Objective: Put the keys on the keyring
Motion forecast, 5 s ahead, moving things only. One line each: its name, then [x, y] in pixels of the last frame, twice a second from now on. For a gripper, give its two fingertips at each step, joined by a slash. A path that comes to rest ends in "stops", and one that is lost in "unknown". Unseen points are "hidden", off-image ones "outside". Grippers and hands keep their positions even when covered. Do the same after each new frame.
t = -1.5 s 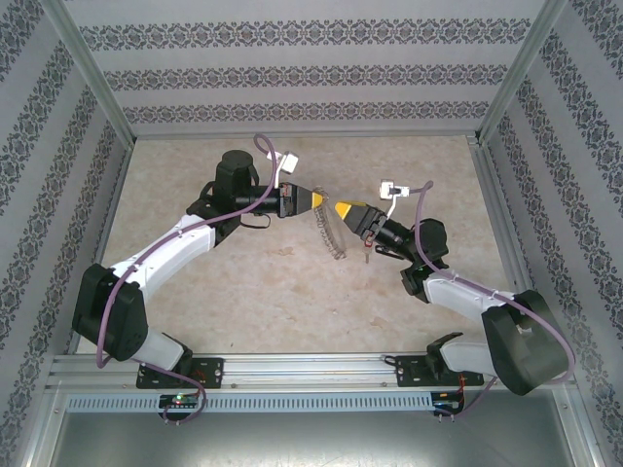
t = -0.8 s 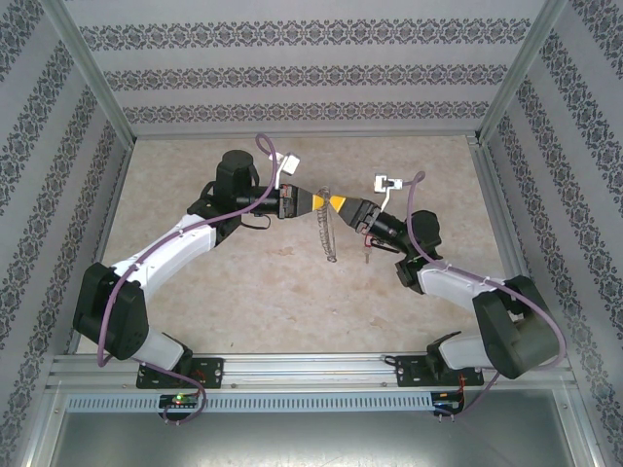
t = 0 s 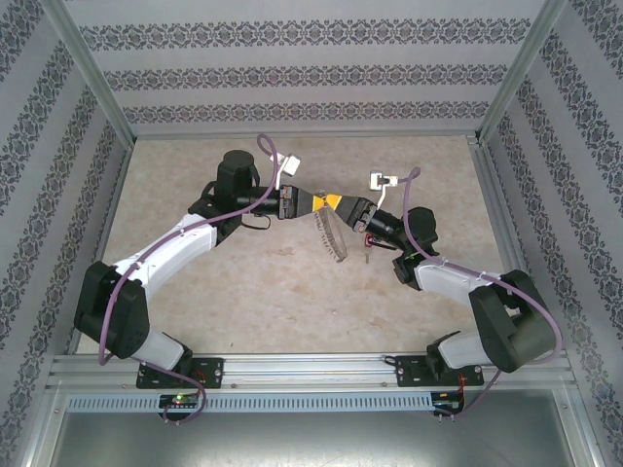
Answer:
large metal keyring with small rings: [330, 225] [319, 224] [325, 222] [329, 216] [329, 208] [328, 210] [330, 214] [332, 218] [328, 223] [320, 229] [319, 231]
robot's left gripper: [324, 204]/[324, 204] [313, 197]/[321, 198] [310, 187]/[313, 187] [320, 189]/[322, 189] [324, 188]/[326, 188] [328, 184]/[330, 185] [331, 184]/[332, 185] [331, 186]/[332, 186] [326, 202]/[326, 202] [318, 209]/[318, 209] [317, 211]/[317, 212]
robot's right gripper: [327, 198]/[328, 198] [327, 197]/[327, 197] [330, 190]/[330, 190] [332, 184]/[332, 184] [335, 179]/[335, 179] [335, 179]/[335, 178] [335, 178]/[335, 178] [336, 178]/[335, 177] [356, 175]/[358, 177] [356, 212]/[375, 225] [365, 227]/[388, 232]

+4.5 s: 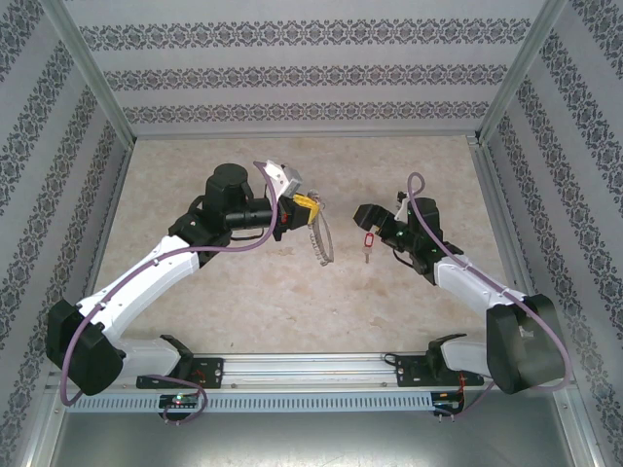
robot's right gripper: [356, 213]/[376, 226] [365, 226]/[388, 232] [375, 233]/[392, 237] [368, 241]/[382, 243] [365, 246]/[375, 247] [365, 246]/[371, 247] [370, 239]/[380, 241] [366, 244]/[377, 246] [366, 246]/[371, 247] [367, 247]/[368, 247] [360, 241]/[370, 242]

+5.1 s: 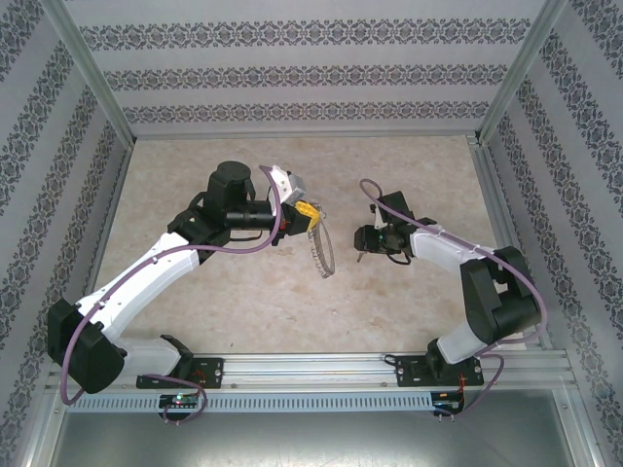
key with red tag: [364, 247] [363, 247] [358, 247] [352, 247] [352, 250] [350, 259] [349, 266] stops
robot's right gripper: [359, 242]/[373, 243] [359, 244]/[373, 245] [360, 244]/[363, 244] [354, 242]/[369, 243] [346, 239]/[359, 239] [342, 250]/[350, 249] [341, 255]/[359, 255] [346, 259]/[361, 261] [355, 260]/[359, 260] [349, 258]/[353, 259] [341, 259]/[357, 261]

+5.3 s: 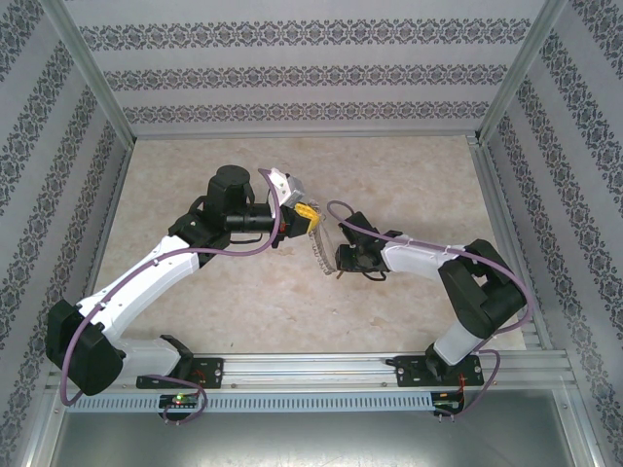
key with red tag: [346, 268] [344, 263] [344, 258] [351, 247] [353, 235] [356, 222] [349, 220] [341, 225] [337, 228] stops
robot's right gripper: [341, 262]/[354, 262] [346, 261]/[347, 261] [348, 254]/[349, 254] [354, 245]/[355, 245] [359, 227]/[359, 227] [363, 211]/[364, 211] [352, 212]/[352, 212] [345, 217]/[346, 217] [337, 215]/[338, 215] stops

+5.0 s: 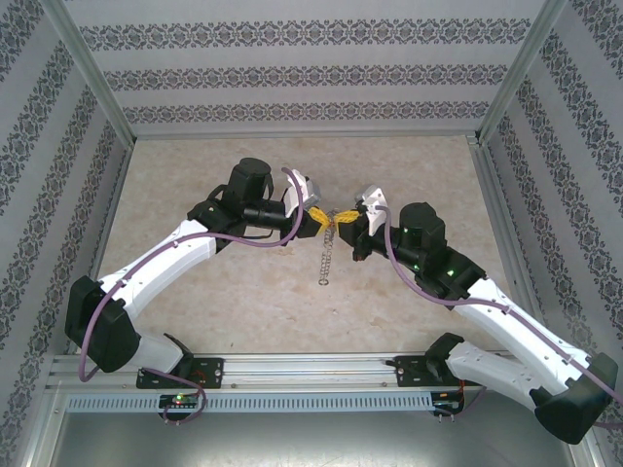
large metal keyring with small rings: [328, 246] [329, 246] [330, 245] [331, 242] [331, 242] [332, 244] [335, 235] [330, 223] [322, 216] [319, 212] [320, 209]
key with red tag: [334, 229] [335, 230] [336, 231] [332, 232] [333, 232] [336, 231] [338, 226] [333, 215] [325, 204] [322, 198] [323, 197]
robot's left gripper: [329, 224]/[329, 225] [328, 226]/[328, 226] [328, 226]/[328, 227] [329, 224]/[329, 224] [330, 222]/[330, 222] [331, 223]/[331, 223] [335, 213]/[335, 213] [330, 206]/[331, 206] [317, 192]/[318, 193] [316, 187]/[316, 187] [316, 183]/[316, 183]
robot's right gripper: [335, 219]/[335, 219] [331, 218]/[332, 217] [339, 218]/[339, 217] [342, 224]/[343, 223] [348, 226]/[361, 218] [354, 213]/[364, 205] [350, 212]/[358, 206] [351, 198]/[356, 194] [343, 186]/[345, 186] [329, 180]/[330, 179] [326, 181]/[326, 180]

